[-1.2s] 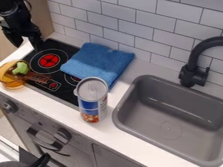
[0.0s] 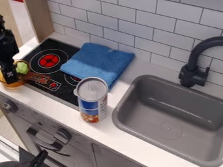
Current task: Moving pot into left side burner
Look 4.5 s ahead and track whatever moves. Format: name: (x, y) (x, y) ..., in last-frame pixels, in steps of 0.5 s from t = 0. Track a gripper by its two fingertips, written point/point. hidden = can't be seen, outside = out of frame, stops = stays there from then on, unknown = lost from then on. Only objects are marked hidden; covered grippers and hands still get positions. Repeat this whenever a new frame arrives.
orange transparent pot: (18, 75) (18, 75) (18, 76) (19, 74) (20, 66) (30, 57) (41, 52) (46, 54) (49, 58) (50, 58)
green toy broccoli: (21, 68) (21, 69) (21, 69) (21, 67) (23, 59) (30, 51) (41, 48) (47, 50) (51, 53) (52, 53)
black robot gripper: (12, 83)/(9, 67) (15, 86)/(12, 71) (18, 90)/(14, 76) (20, 87)/(17, 81) (24, 76)/(21, 73) (35, 65)/(32, 63) (48, 60)/(45, 58) (55, 63)/(50, 59) (60, 66)/(52, 59) (60, 58)/(47, 51)

